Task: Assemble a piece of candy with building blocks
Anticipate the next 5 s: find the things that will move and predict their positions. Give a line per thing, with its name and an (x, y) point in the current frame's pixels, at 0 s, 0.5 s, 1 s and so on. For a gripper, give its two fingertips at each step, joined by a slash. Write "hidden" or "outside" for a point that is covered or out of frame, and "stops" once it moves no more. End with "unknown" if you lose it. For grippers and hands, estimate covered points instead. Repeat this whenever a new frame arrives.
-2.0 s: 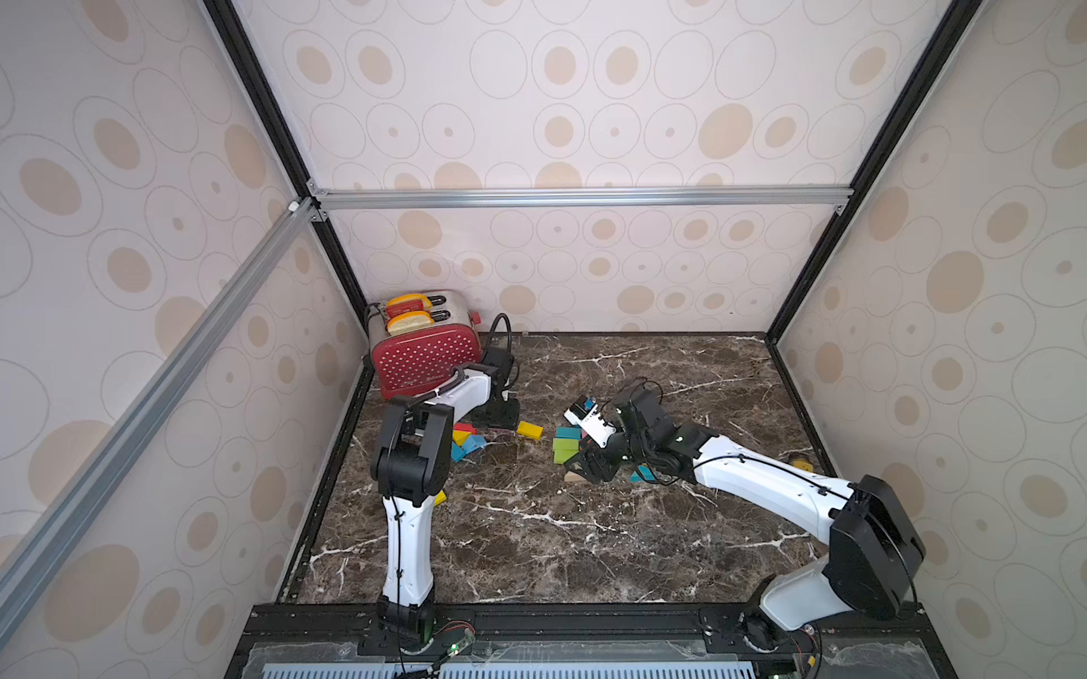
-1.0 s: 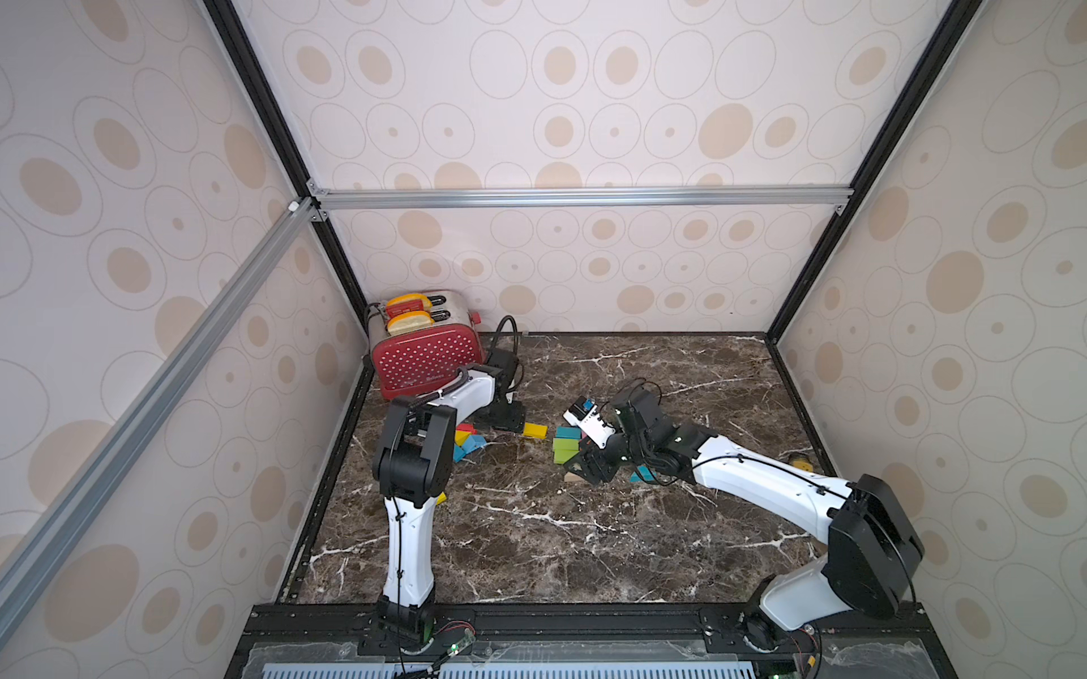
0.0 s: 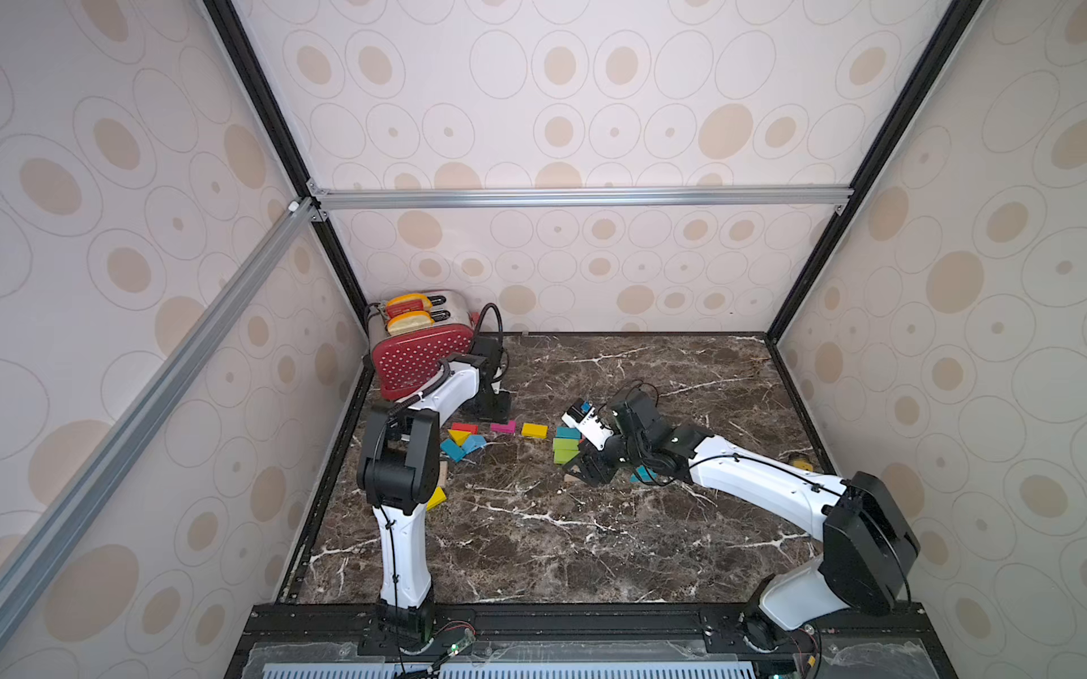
robot's left gripper: (484, 421)/(505, 421) (485, 423)/(496, 422) (492, 424)/(503, 423) (497, 425)/(508, 424) (500, 427)/(512, 425) (483, 416)/(501, 413) (410, 457)/(434, 443) (425, 489)/(448, 475) (439, 476)/(453, 468) (451, 462)/(462, 456) (495, 455)/(504, 448)
robot's right gripper: (564, 467)/(580, 451) (563, 470)/(579, 454) (563, 473)/(579, 456) (563, 473)/(580, 457) (563, 474)/(580, 458) (563, 474)/(580, 457) (517, 467)/(534, 450) (542, 481)/(559, 462) (548, 488)/(565, 469) (554, 485)/(571, 466) (579, 483)/(598, 465)

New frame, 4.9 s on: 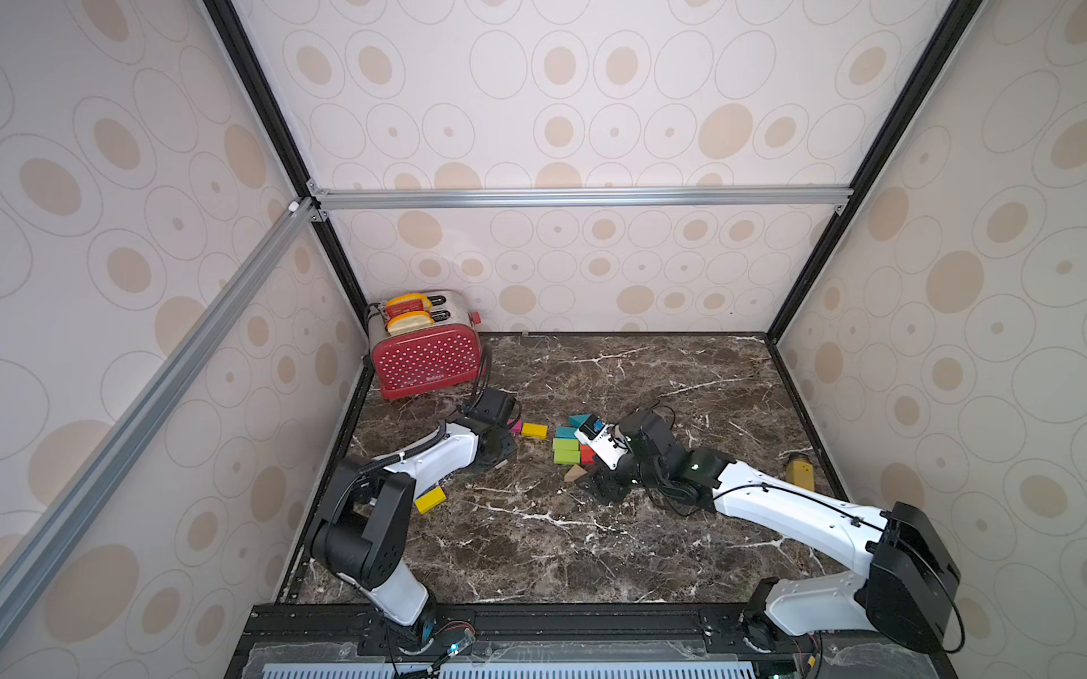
robot's left gripper: (493, 457)/(502, 450) (503, 445)/(510, 437) (502, 447)/(512, 434) (498, 462)/(507, 449) (506, 461)/(511, 455) (511, 454)/(515, 450) (487, 447)/(503, 437) (421, 504)/(452, 469) (424, 520)/(436, 476) (432, 511)/(437, 473) (431, 500)/(433, 474)

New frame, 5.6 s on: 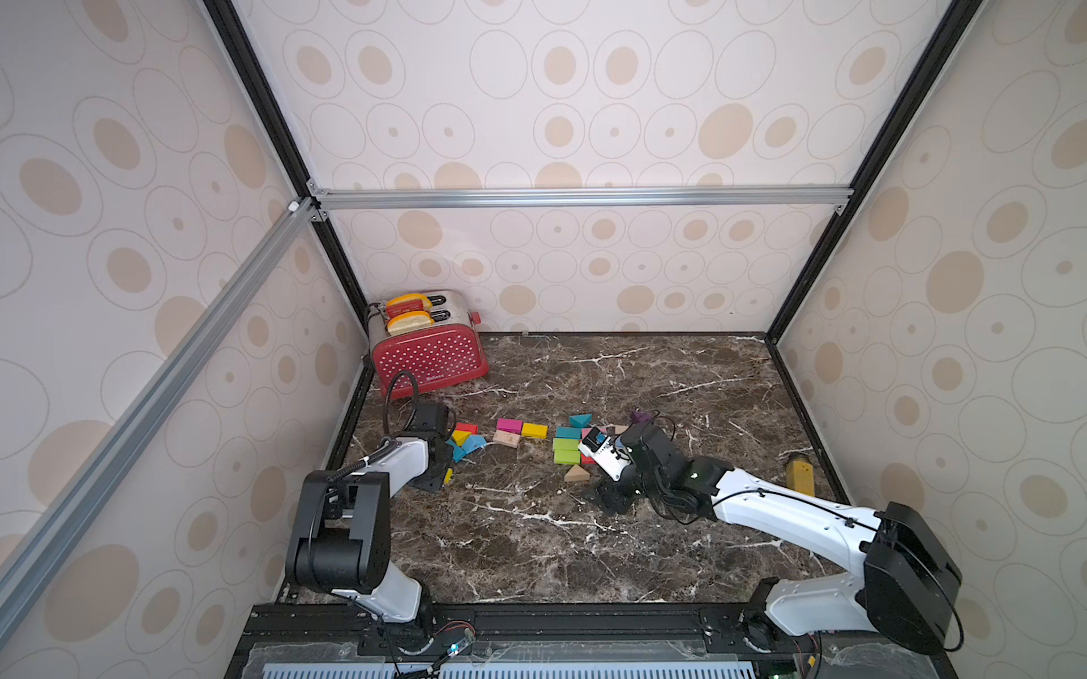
yellow rectangular block: (438, 480) (446, 493) (465, 490) (499, 467) (519, 456) (524, 453) (529, 451) stops
robot's left gripper: (436, 481)/(440, 467) (438, 484)/(443, 472) (463, 496)/(469, 485) (498, 470)/(504, 459) (518, 454)/(523, 445) (525, 452)/(531, 440) (520, 451)/(530, 434) (446, 428)/(468, 407) (411, 448)/(447, 437) (406, 459)/(445, 448) (405, 459)/(446, 448)
robot's right gripper: (582, 493)/(600, 474) (583, 491)/(601, 472) (587, 489)/(606, 471) (591, 485)/(612, 466) (597, 477)/(619, 458) (599, 476)/(621, 457) (600, 475)/(622, 456) (586, 484)/(606, 462) (542, 464)/(558, 436) (533, 459)/(547, 429) (528, 452)/(542, 423)

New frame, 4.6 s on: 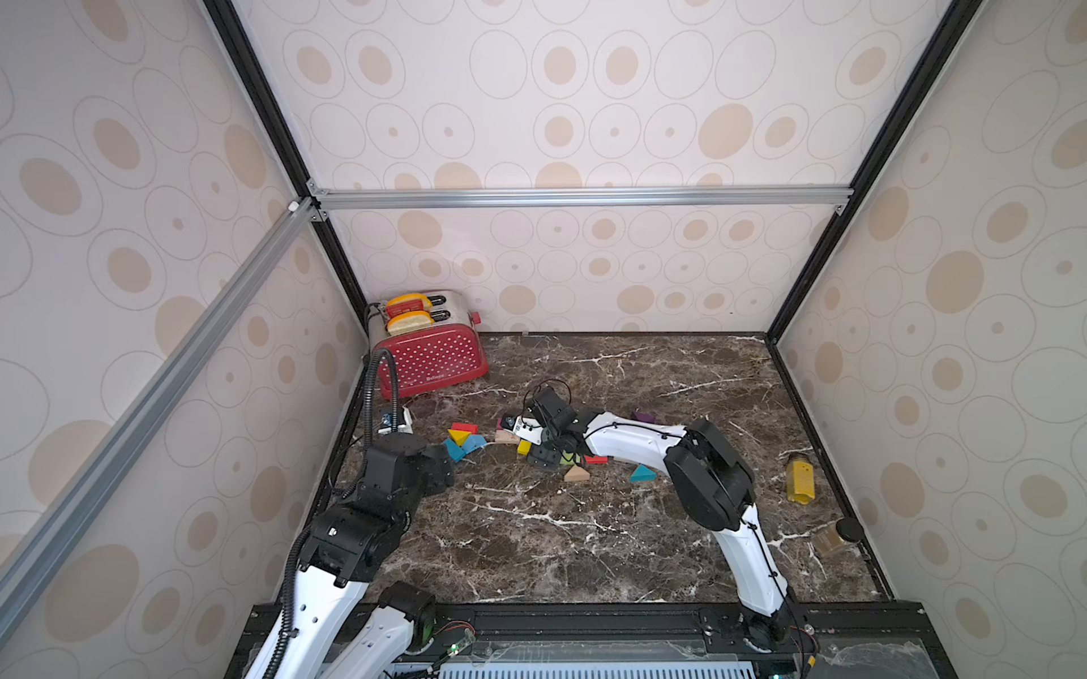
robot's left gripper: (405, 459)/(445, 448) (405, 459)/(446, 448) (405, 459)/(448, 448) (412, 462)/(452, 449) (434, 463)/(462, 449) (441, 460)/(462, 448) (444, 459)/(462, 447) (445, 461)/(455, 455) (469, 462)/(479, 455) (502, 463)/(511, 455) (509, 462)/(518, 454)
robot's right gripper: (531, 456)/(545, 426) (528, 452)/(542, 423) (529, 449)/(543, 420) (532, 453)/(547, 425) (558, 468)/(578, 440) (566, 477)/(585, 449) (566, 477)/(585, 449) (566, 477)/(585, 450) (574, 475)/(596, 449) (596, 470)/(622, 446) (604, 472)/(630, 449)

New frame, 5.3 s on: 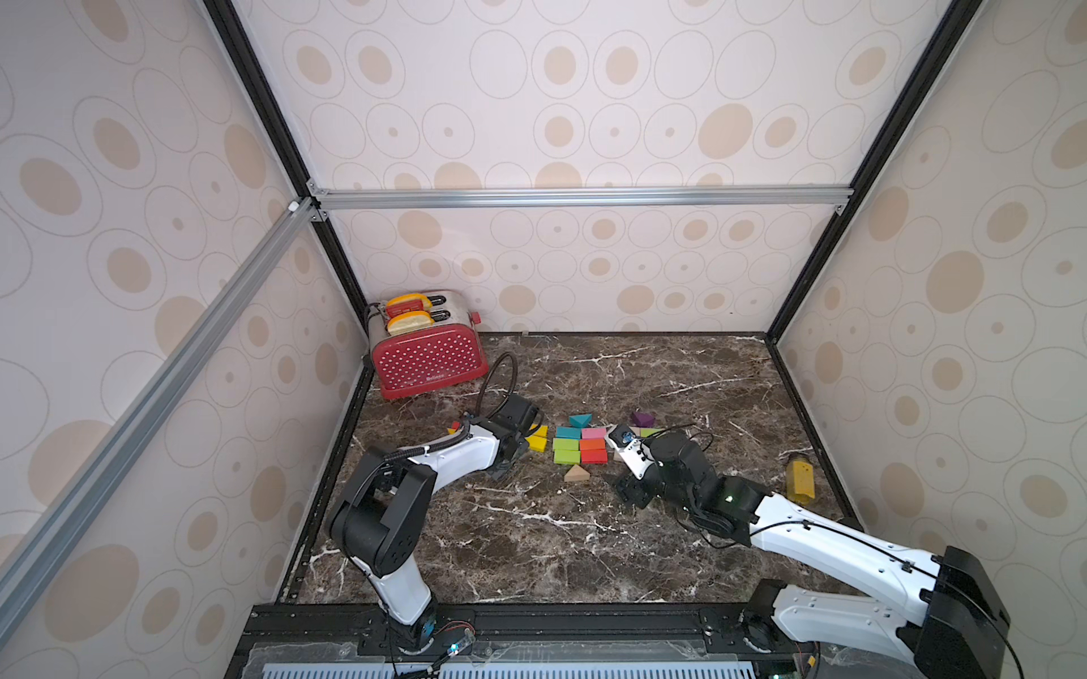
robot's left gripper: (500, 459)/(508, 450) (500, 461)/(506, 451) (501, 461)/(511, 445) (495, 467)/(508, 451) (504, 466)/(518, 450) (508, 455)/(524, 440) (476, 439)/(498, 422) (456, 425)/(477, 412) (457, 434)/(479, 421) (454, 428)/(477, 414) (461, 439)/(480, 423)

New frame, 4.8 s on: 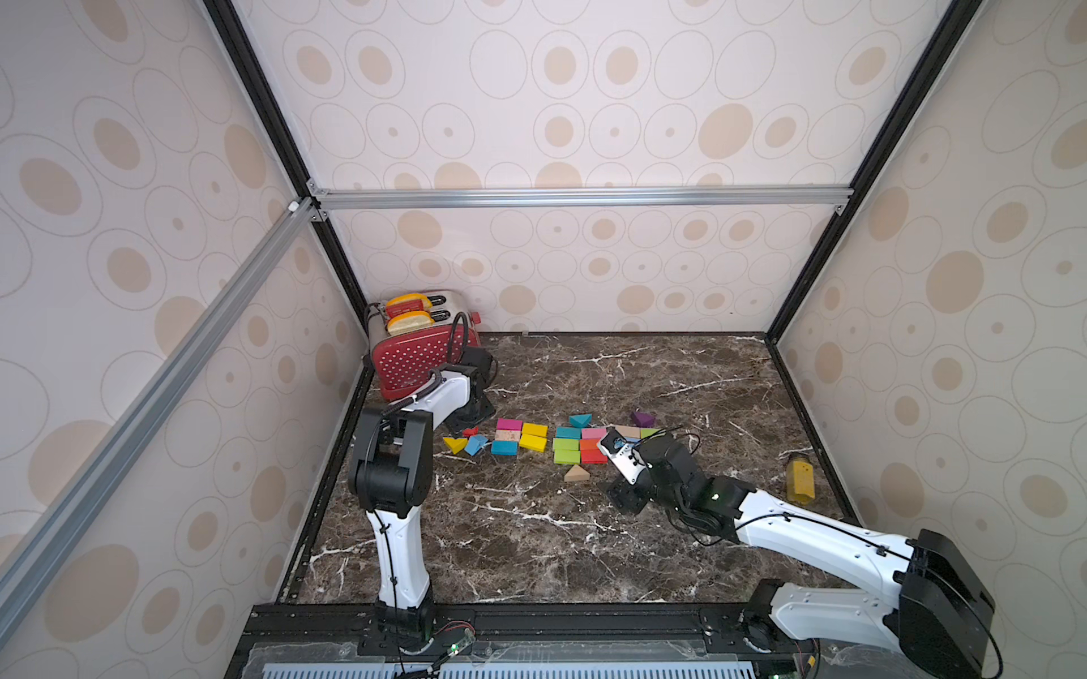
red rectangular block: (467, 431) hidden hidden hidden hidden hidden (530, 477) (529, 473) (526, 467) (524, 461) hidden
robot's left gripper: (460, 432)/(480, 417) (461, 440)/(478, 423) (462, 435)/(471, 425) (462, 430)/(470, 422) (509, 463)/(518, 455) (522, 474)/(530, 465) (524, 474)/(536, 461) (466, 431)/(486, 415) (413, 458)/(439, 442) (403, 464)/(432, 447) (403, 465)/(432, 449)
robot's right gripper: (598, 481)/(623, 458) (598, 482)/(623, 459) (598, 483)/(623, 459) (599, 483)/(624, 460) (613, 470)/(642, 449) (623, 464)/(654, 444) (623, 464)/(654, 445) (587, 477)/(610, 452) (534, 479)/(553, 450) (527, 474)/(545, 445) (523, 477)/(540, 447)

